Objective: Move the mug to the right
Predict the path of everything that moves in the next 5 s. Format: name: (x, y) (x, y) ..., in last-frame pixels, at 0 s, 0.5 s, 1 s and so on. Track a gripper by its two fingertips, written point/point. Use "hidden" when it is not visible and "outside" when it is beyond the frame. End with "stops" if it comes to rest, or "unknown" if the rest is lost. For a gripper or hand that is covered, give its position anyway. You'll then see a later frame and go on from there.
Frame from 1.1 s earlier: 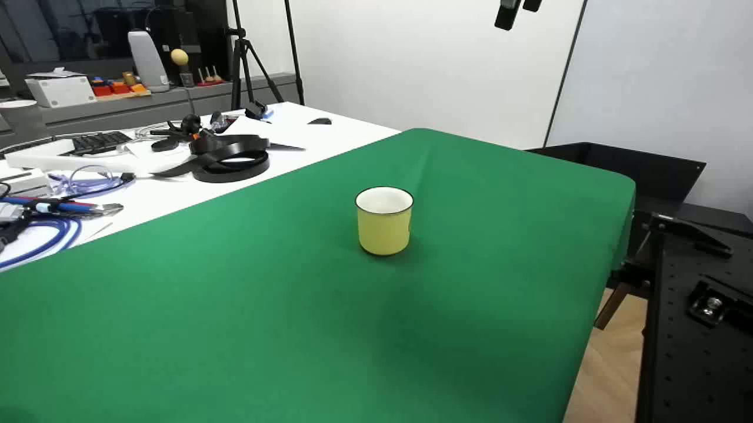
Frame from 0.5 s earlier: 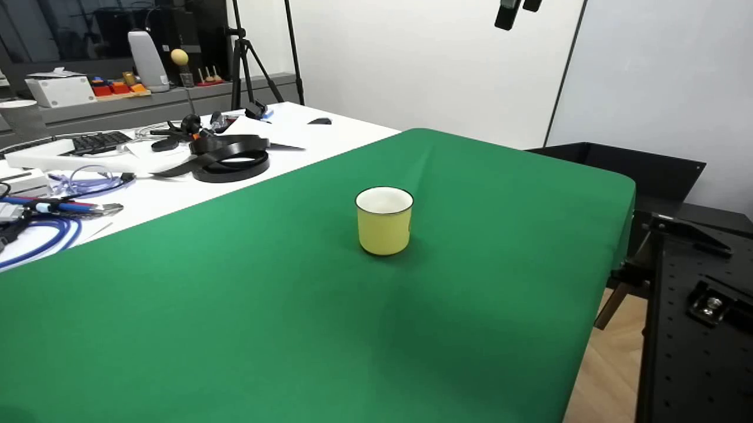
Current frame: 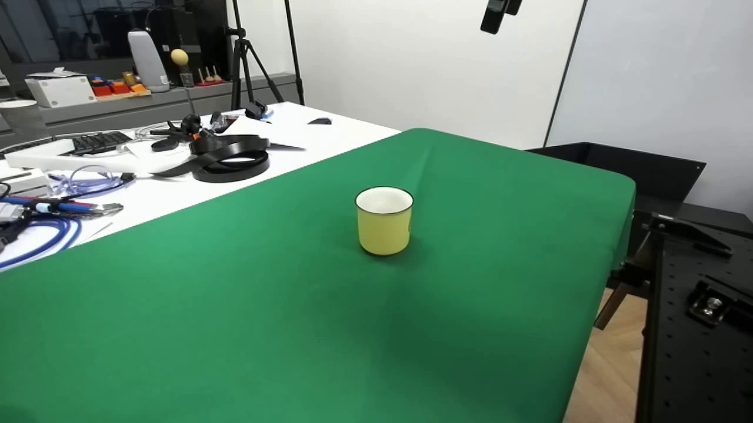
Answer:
yellow mug: (384, 221) (384, 221) (384, 221) (384, 221) (384, 221) (384, 221) (384, 220) (389, 217) (405, 210) (422, 205) (437, 209)
black robot gripper: (488, 31)/(511, 13) (480, 80)/(476, 58) (479, 117)/(462, 89) (446, 153)/(426, 119) (422, 198)/(404, 164) (425, 216)/(403, 182) (418, 229)/(401, 203) (408, 223)/(401, 210) (417, 215)/(412, 204) (428, 210)/(424, 199) (444, 215)/(440, 204)

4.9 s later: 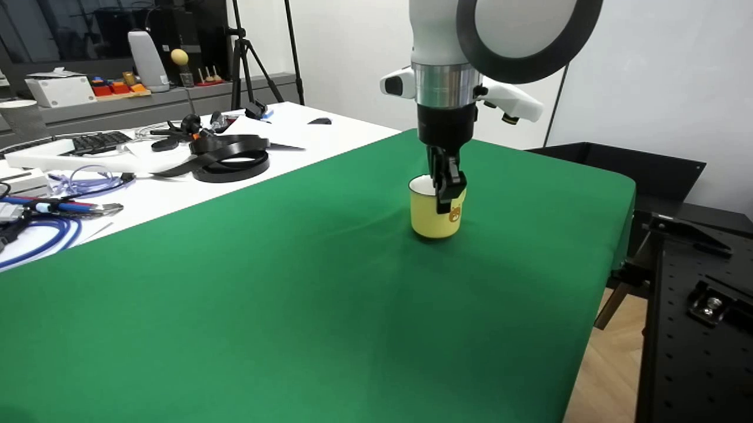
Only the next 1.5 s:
black robot gripper: (444, 211)/(440, 201) (445, 225)/(441, 212) (442, 222)/(434, 196) (446, 215)/(439, 181)

